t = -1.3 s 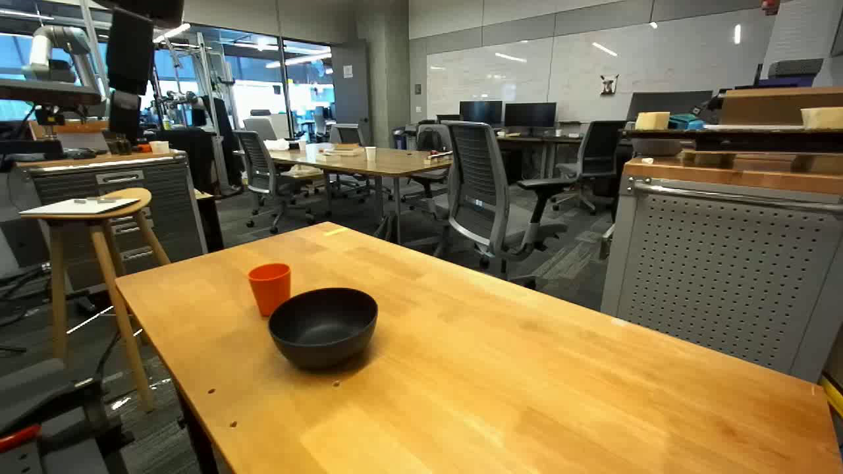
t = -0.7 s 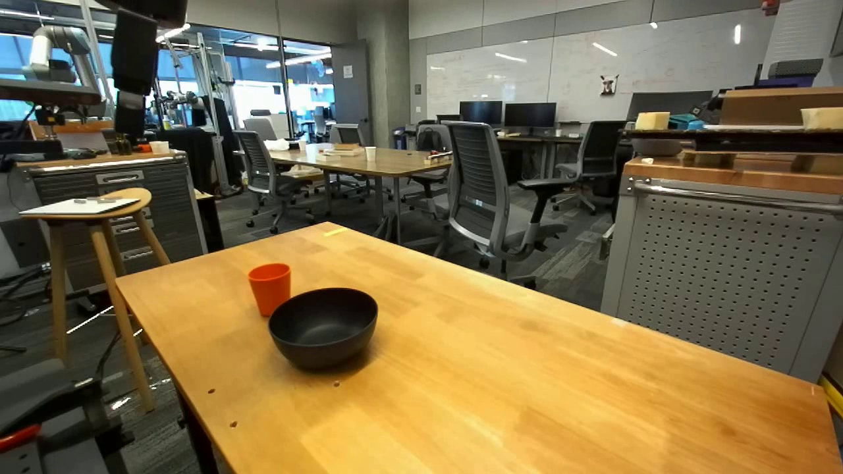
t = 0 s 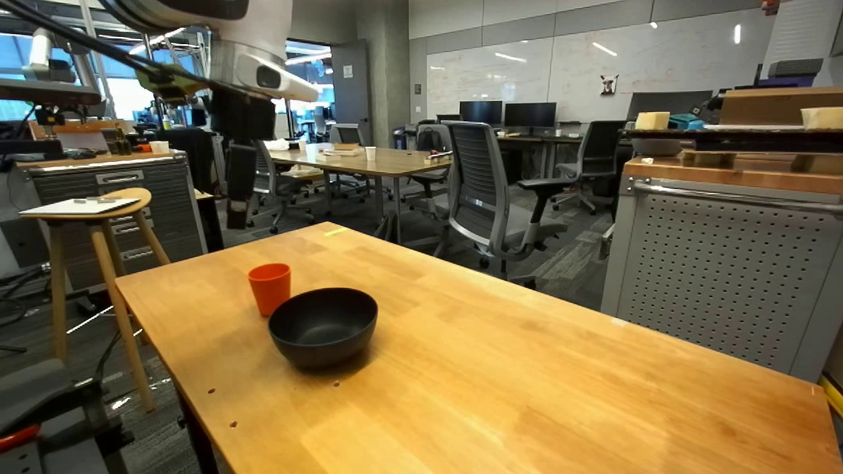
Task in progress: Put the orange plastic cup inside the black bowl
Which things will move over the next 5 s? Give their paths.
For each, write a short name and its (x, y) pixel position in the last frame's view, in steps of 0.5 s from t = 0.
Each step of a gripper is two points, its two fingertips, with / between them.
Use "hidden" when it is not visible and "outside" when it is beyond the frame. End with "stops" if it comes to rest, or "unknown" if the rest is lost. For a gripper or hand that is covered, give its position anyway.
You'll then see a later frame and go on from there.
orange plastic cup: (271, 290) (271, 290) (271, 290) (274, 289) (283, 284) (287, 279) (297, 262) (319, 248) (323, 273) (313, 311) (308, 323)
gripper: (238, 229)/(236, 217) (259, 275)/(252, 261) (268, 280)/(256, 267) (290, 293)/(281, 283) (291, 292)/(289, 290) (291, 285)/(290, 283) (302, 253)/(301, 252) (325, 213)/(325, 213) (325, 265)/(325, 265) (307, 314)/(308, 312) (308, 276)/(310, 264)

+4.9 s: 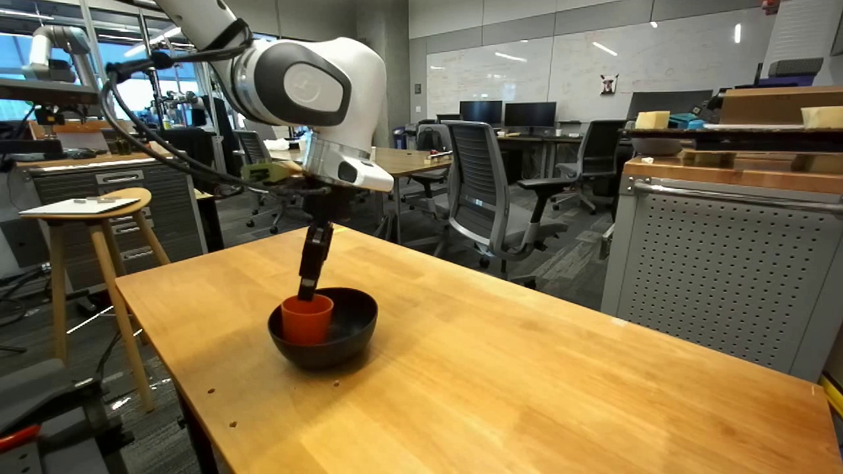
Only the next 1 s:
gripper: (306, 301)/(309, 290) (299, 185)/(295, 186) (186, 89)/(182, 116)

